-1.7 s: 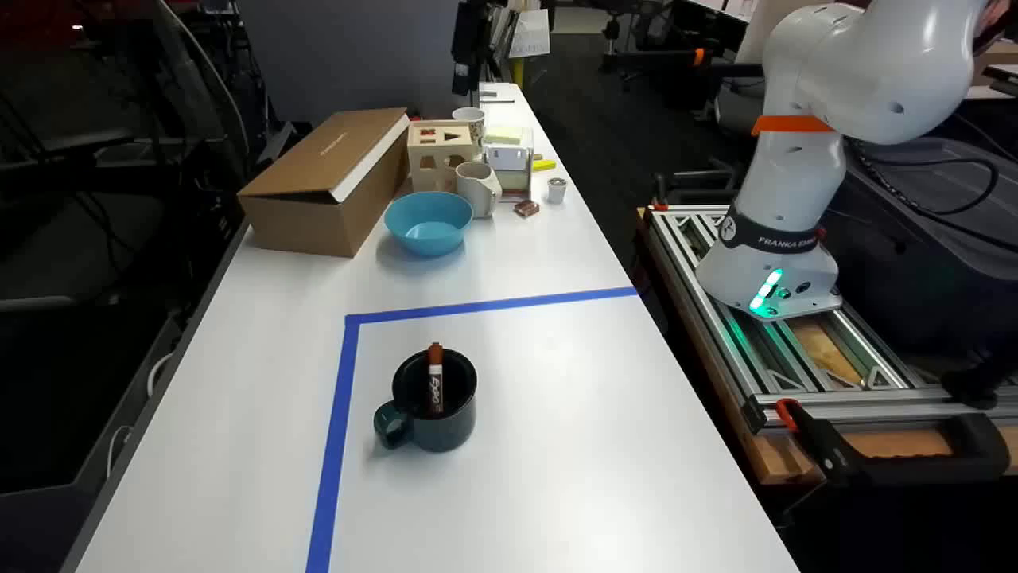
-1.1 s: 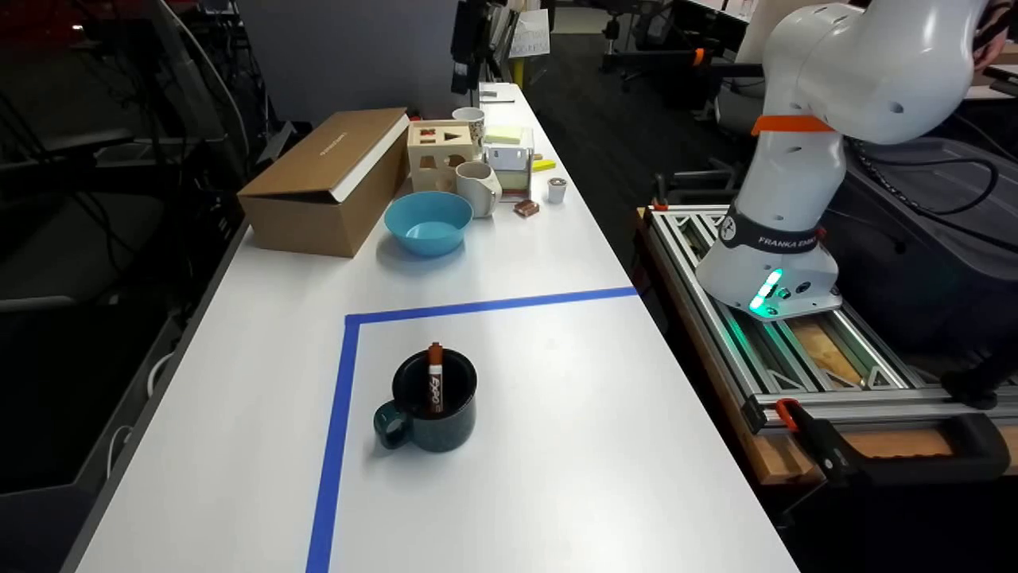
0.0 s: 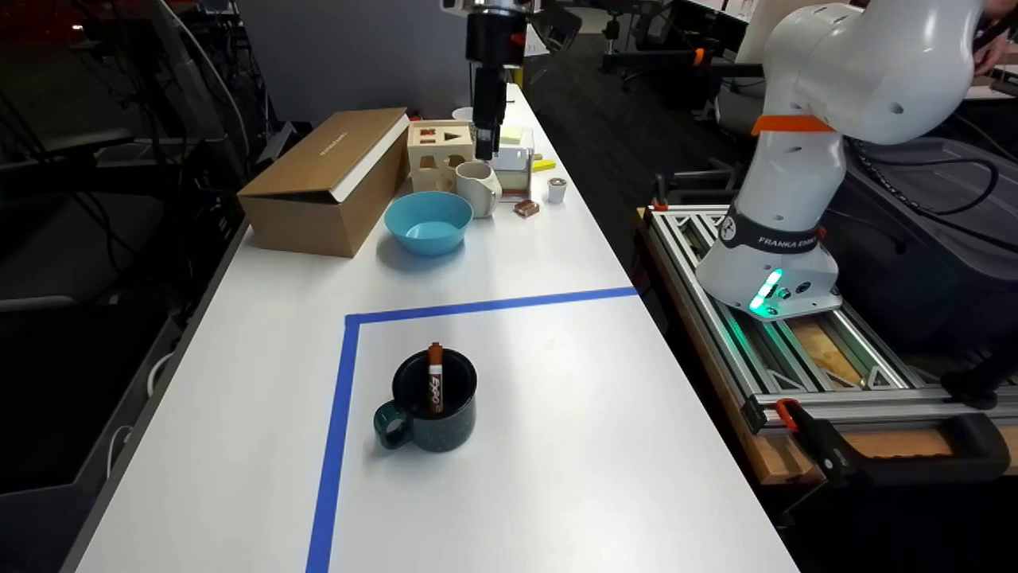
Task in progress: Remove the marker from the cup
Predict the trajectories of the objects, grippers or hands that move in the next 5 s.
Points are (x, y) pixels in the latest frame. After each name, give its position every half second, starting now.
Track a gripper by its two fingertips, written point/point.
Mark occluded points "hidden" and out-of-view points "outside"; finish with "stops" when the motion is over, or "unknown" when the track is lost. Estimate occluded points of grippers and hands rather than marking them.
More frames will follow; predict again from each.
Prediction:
gripper: (491, 151)/(485, 159) (497, 204)/(492, 217) (483, 242)/(478, 262) (472, 270)/(467, 291) (460, 277)/(448, 293) (462, 279)/(451, 296) (457, 297)/(446, 315) (444, 318)/(430, 336) (440, 337)/(428, 353) (436, 340)/(424, 355) (431, 345)/(421, 358)

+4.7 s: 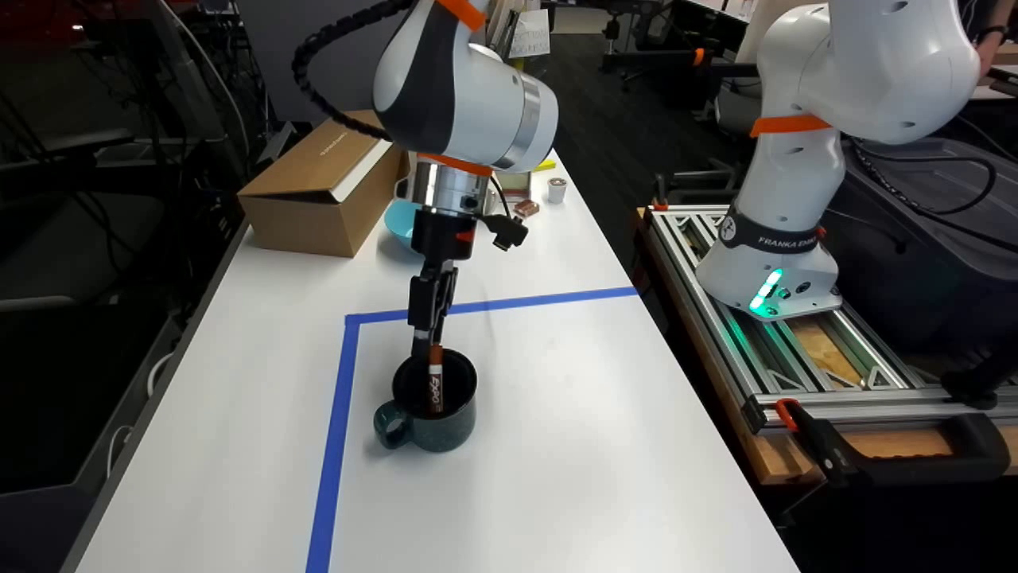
gripper: (433, 343)/(423, 356) (431, 346)/(422, 359) (431, 351)/(424, 361) (430, 352)/(423, 363) (429, 353)/(422, 365) (428, 349)/(418, 364) (426, 355)/(419, 365) (425, 358)/(421, 366) (430, 363)/(426, 370) (432, 365)/(429, 371) (432, 350)/(429, 355)

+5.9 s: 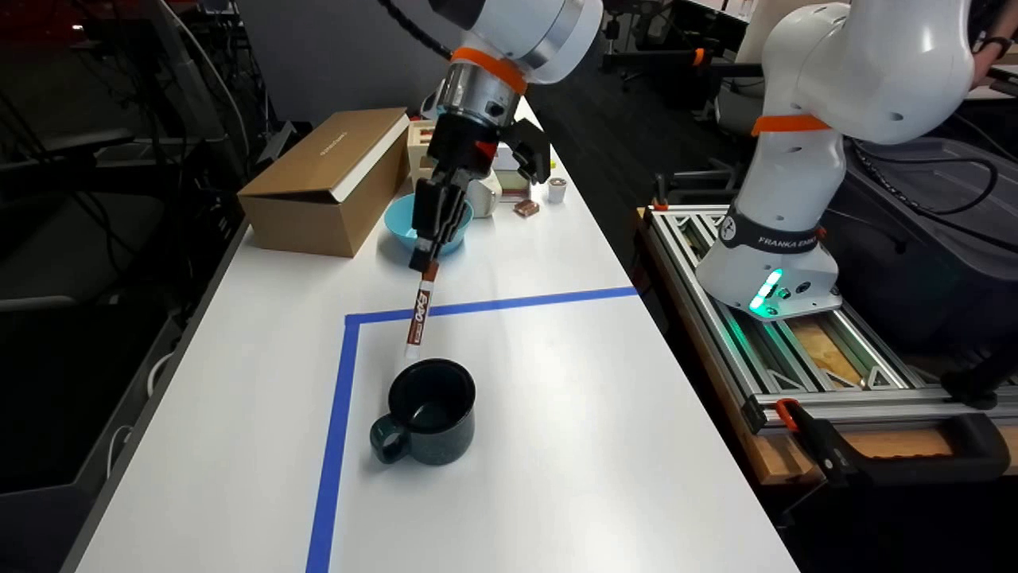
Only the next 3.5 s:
brown-capped Expo marker: (422, 309) (407, 319) (393, 329) (379, 339) (370, 349) (373, 358) stops
gripper: (426, 274)/(421, 274) (406, 234)/(400, 232) (392, 272)/(386, 271) (392, 312)/(385, 312) (388, 315)/(375, 317) (409, 310)/(380, 319) (405, 295)/(374, 305) (421, 280)/(390, 291)

